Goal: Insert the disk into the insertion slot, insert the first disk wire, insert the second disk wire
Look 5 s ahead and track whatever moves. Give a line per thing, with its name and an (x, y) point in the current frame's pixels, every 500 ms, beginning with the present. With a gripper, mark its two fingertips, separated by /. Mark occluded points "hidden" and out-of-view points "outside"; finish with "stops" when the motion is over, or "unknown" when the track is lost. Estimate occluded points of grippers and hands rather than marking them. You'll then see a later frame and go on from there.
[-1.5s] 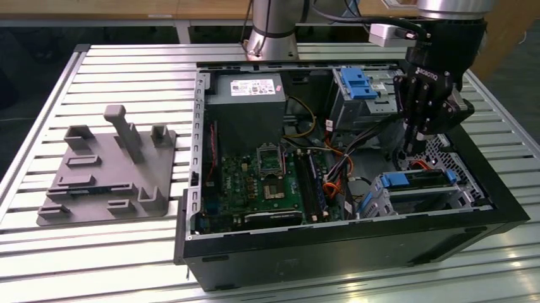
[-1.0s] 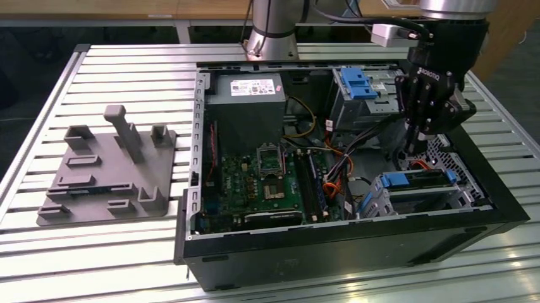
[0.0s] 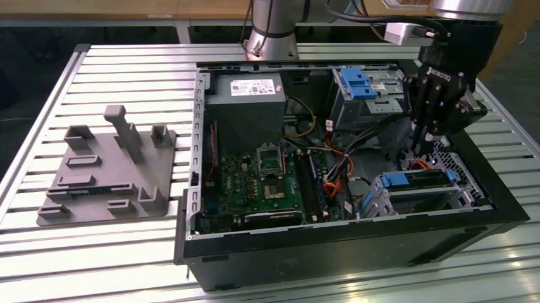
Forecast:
gripper: (417, 150)/(421, 153) (416, 151)/(420, 154) (415, 150)/(419, 154) (415, 152)/(419, 156) (415, 153)/(419, 157) (414, 153)/(418, 157) (415, 153)/(418, 157) (417, 155)/(421, 160) (419, 158)/(422, 163) stops

